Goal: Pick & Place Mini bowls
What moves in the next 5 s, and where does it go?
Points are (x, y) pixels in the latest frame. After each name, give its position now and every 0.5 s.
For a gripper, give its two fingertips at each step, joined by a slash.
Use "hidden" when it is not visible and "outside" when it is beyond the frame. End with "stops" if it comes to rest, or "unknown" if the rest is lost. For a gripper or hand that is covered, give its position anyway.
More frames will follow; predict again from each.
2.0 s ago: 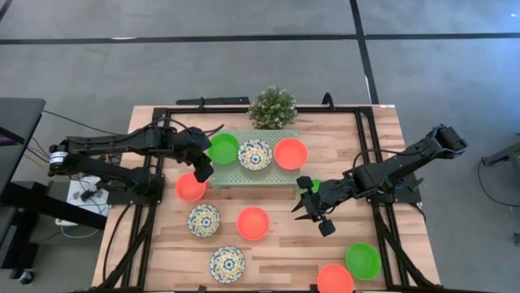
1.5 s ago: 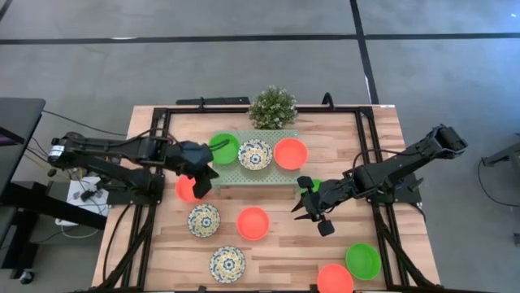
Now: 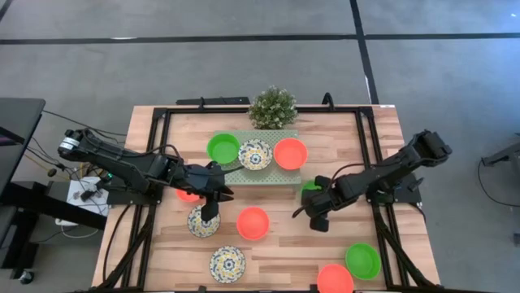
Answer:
green bowl: (314, 193) (313, 201) (304, 211) (288, 219) (279, 216) (272, 211) (269, 207) (268, 207) (262, 208) (243, 190) (225, 158)
robot's left gripper: (233, 194)/(233, 198) (233, 194)/(233, 198) (243, 219)/(241, 224) (263, 217)/(260, 224) (268, 215)/(265, 222) (267, 216)/(265, 221) (263, 221)/(263, 222) (264, 219)/(262, 222) (261, 227)/(261, 227) (242, 211)/(242, 211) (225, 163)/(225, 163)
robot's right gripper: (310, 210)/(311, 205) (313, 212)/(314, 209) (306, 234)/(306, 234) (293, 235)/(293, 234) (285, 233)/(285, 232) (280, 225)/(280, 224) (275, 223)/(275, 223) (273, 223)/(273, 223) (275, 229)/(273, 225) (285, 243)/(283, 238) (284, 240)/(282, 235)

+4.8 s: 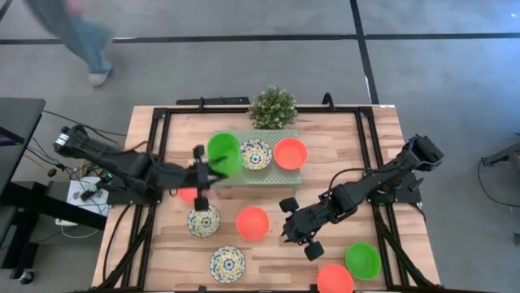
green bowl: (226, 160) (225, 155) (224, 151) stops
robot's left gripper: (228, 175)/(228, 175) (223, 152)/(223, 152) (225, 157)/(225, 157) (227, 158)/(227, 161) (229, 157)/(230, 164) (233, 174)/(233, 181) (240, 180)/(240, 186) (242, 173)/(242, 180) stops
robot's right gripper: (285, 243)/(283, 238) (282, 237)/(280, 233) (282, 237)/(280, 233) (283, 238)/(281, 233) (283, 237)/(281, 233) (287, 236)/(285, 231) (305, 227)/(304, 222) (318, 243)/(318, 238) (331, 268)/(330, 264) stops

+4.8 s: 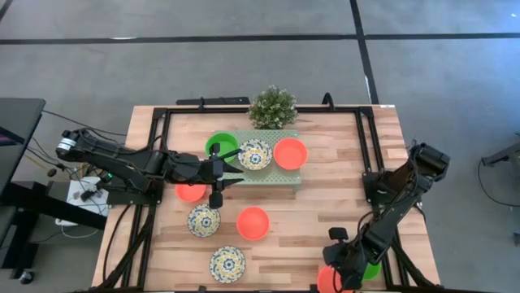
red bowl: (335, 282) (329, 278) (324, 275) (309, 235) (303, 193) (300, 156) (296, 141) (295, 148) (294, 154) (292, 157) (290, 156)
robot's right gripper: (333, 268)/(332, 263) (334, 268)/(333, 265) (321, 261)/(321, 261) (303, 219)/(303, 219) (298, 174)/(298, 174) (303, 127)/(303, 127) (302, 133)/(302, 133) (297, 137)/(297, 137) (296, 139)/(296, 139) (293, 142)/(293, 142) (292, 143)/(292, 140)

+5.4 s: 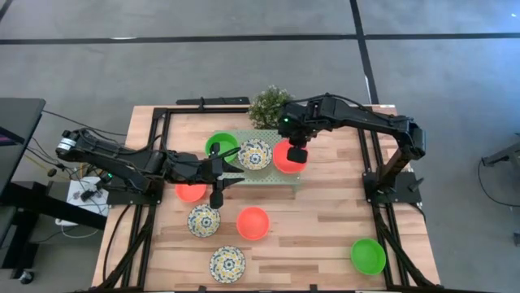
patterned ceramic bowl: (204, 221) (204, 221) (204, 221) (204, 221) (204, 221) (204, 221) (204, 221) (204, 221) (204, 220) (206, 218) (215, 210)
robot's left gripper: (244, 172)/(244, 179) (244, 172)/(244, 178) (244, 172)/(244, 178) (244, 172)/(244, 179) (240, 194)/(239, 201) (232, 218)/(231, 225) (214, 237)/(215, 242) (209, 234)/(210, 239) (209, 231)/(210, 236) (210, 230)/(211, 235) (219, 223)/(219, 223)
robot's right gripper: (291, 141)/(291, 141) (289, 148)/(289, 148) (290, 151)/(290, 149) (290, 150)/(290, 147) (300, 171)/(299, 167) (305, 200)/(304, 196) (299, 223)/(297, 220) (296, 220)/(294, 217) (293, 214)/(292, 211) (293, 214)/(292, 211) (296, 223)/(295, 219)

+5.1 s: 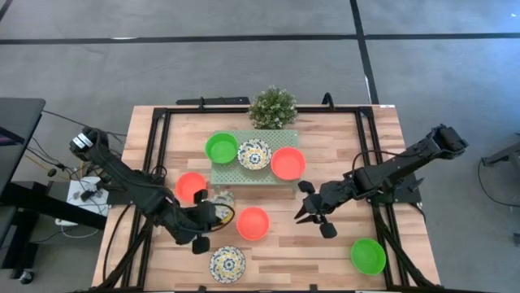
red bowl: (288, 163) (288, 163) (288, 163) (288, 163) (288, 163) (288, 163) (288, 163) (288, 161) (287, 158) (287, 154) (287, 149)
red bowl: (288, 164) (288, 164) (288, 164) (288, 164) (288, 164) (288, 164) (288, 164) (288, 162) (287, 159) (287, 155) (287, 151)
patterned ceramic bowl: (219, 207) (245, 177) (253, 151) stops
robot's left gripper: (224, 222)/(224, 222) (247, 194)/(247, 194) (248, 166)/(248, 167) (248, 165)/(248, 165) (250, 166)/(250, 166) (249, 167)/(249, 169) (256, 164)/(255, 169) (250, 170)/(250, 177) (235, 181)/(235, 187) (241, 193)/(241, 199) (241, 236)/(239, 242)
robot's right gripper: (297, 224)/(295, 221) (297, 225)/(295, 221) (297, 225)/(295, 221) (298, 227)/(296, 223) (298, 227)/(296, 223) (298, 227)/(296, 223) (298, 227)/(296, 223) (291, 213)/(290, 209) (286, 185)/(286, 184) (285, 169)/(285, 169) (285, 196)/(285, 196)

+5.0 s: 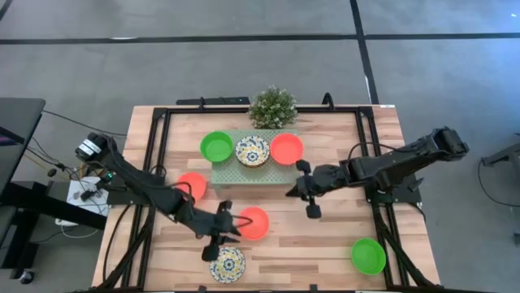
red bowl: (253, 223) (253, 223) (253, 223) (256, 220) (263, 215) (277, 202) (297, 153) (293, 148) (290, 142) (290, 144) (291, 146)
robot's right gripper: (285, 196)/(285, 196) (280, 226)/(280, 225) (267, 241)/(263, 233) (265, 234)/(262, 228) (269, 230)/(269, 229) (283, 226)/(283, 226) (294, 162)/(294, 162) (288, 157)/(288, 157) (287, 158)/(287, 157) (290, 161)/(290, 161) (290, 162)/(290, 159)

